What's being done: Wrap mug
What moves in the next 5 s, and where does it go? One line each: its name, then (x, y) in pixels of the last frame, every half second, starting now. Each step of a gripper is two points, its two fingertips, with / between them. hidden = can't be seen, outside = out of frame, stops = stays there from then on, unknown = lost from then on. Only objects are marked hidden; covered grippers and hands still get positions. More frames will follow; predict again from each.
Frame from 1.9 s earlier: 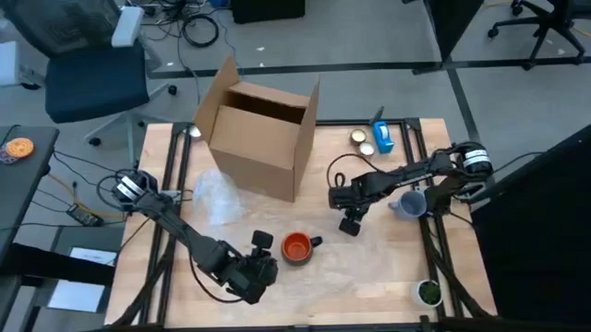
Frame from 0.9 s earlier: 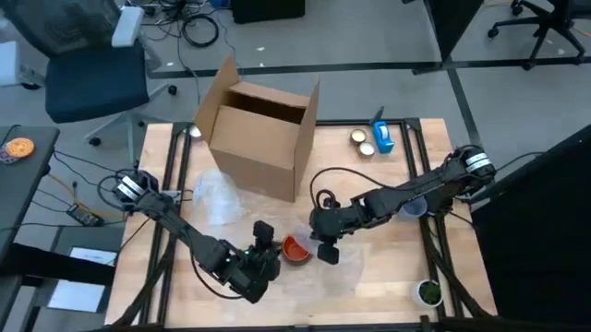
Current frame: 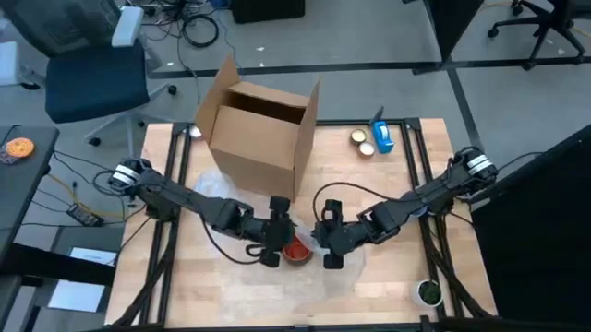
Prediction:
left gripper: (296, 225)/(295, 234) (297, 227)/(296, 233) (295, 230)/(295, 233) (290, 236)/(289, 238) (285, 242)/(284, 244) (284, 242)/(284, 244) (283, 246)/(282, 249) (280, 251)/(279, 254) (281, 256)/(280, 259) stops
right gripper: (311, 232)/(312, 235) (309, 230)/(310, 232) (311, 227)/(311, 233) (326, 236)/(326, 246) (354, 242)/(352, 252) (377, 221)/(372, 230) (384, 219)/(380, 228) (376, 217)/(371, 226) (362, 219)/(359, 229) (348, 222)/(347, 232) (334, 231)/(334, 234)

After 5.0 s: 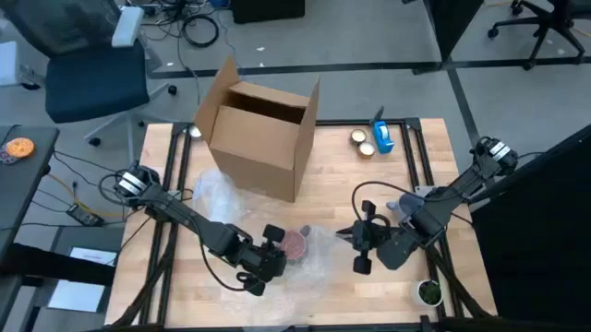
left gripper: (284, 260)/(283, 263) (284, 259)/(283, 262) (283, 257)/(282, 261) (280, 250)/(276, 262) (286, 244)/(282, 258) (284, 245)/(281, 258) (282, 246)/(279, 258) (281, 245)/(278, 257) (279, 244)/(276, 256) (269, 240)/(266, 253) (269, 247)/(265, 259)
right gripper: (335, 231)/(335, 234) (320, 230)/(320, 232) (292, 237)/(293, 240) (285, 237)/(287, 240) (284, 240)/(286, 244) (284, 241)/(287, 250) (285, 242)/(289, 256) (284, 253)/(287, 267) (287, 245)/(287, 258) (280, 245)/(280, 254) (282, 243)/(283, 249)

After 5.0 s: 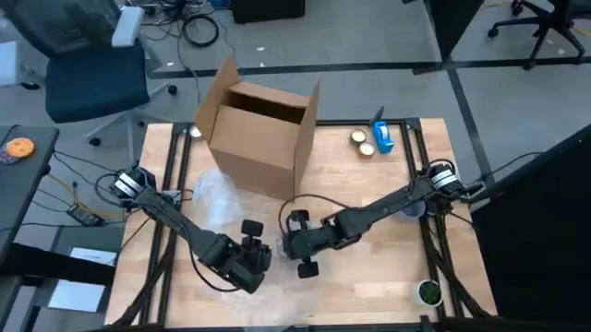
left gripper: (269, 248)/(265, 260) (274, 254)/(272, 266) (280, 252)/(278, 262) (285, 250)/(284, 258) (289, 249)/(289, 255) stops
right gripper: (283, 243)/(284, 248) (287, 242)/(288, 246) (292, 241)/(293, 245) (297, 241)/(299, 244) (300, 242)/(301, 245) (295, 245)/(297, 247) (291, 243)/(293, 246) (288, 243)/(290, 246) (287, 246)/(288, 249) (286, 249)/(287, 252) (288, 245)/(289, 248)

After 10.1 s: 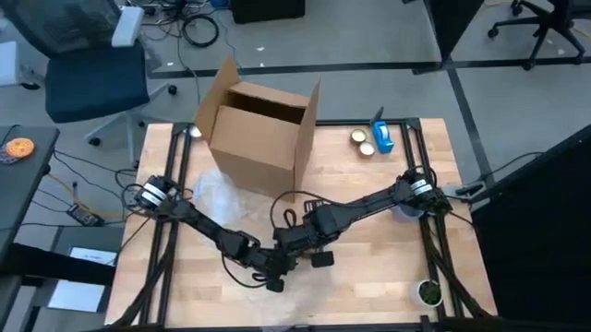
left gripper: (296, 257)/(296, 263) (295, 256)/(295, 262) (295, 255)/(295, 261) (295, 255)/(295, 261) (295, 255)/(295, 261) (295, 255)/(295, 261) (295, 256)/(295, 262) (295, 257)/(294, 262) (294, 258)/(292, 263) (283, 262)/(280, 269) (264, 269)/(261, 278)

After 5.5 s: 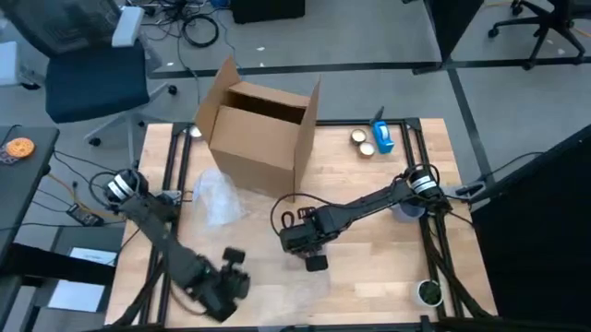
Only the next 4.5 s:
clear bubble wrap sheet: (280, 267) (280, 267) (280, 267) (280, 267) (280, 267) (282, 267) (289, 268) (297, 269) (302, 271) (305, 271)
left gripper: (246, 276)/(242, 287) (233, 279)/(228, 290) (230, 264)/(228, 277) (229, 254)/(230, 266) (233, 253)/(233, 261) (242, 257)/(242, 261) (263, 260)/(263, 263) (287, 260)/(286, 263) (299, 257)/(298, 259) (304, 254)/(303, 257)
right gripper: (289, 245)/(291, 248) (289, 245)/(291, 248) (289, 246)/(291, 249) (289, 246)/(291, 249) (289, 247)/(291, 250) (292, 248)/(294, 253) (297, 251)/(300, 258) (303, 255)/(307, 262) stops

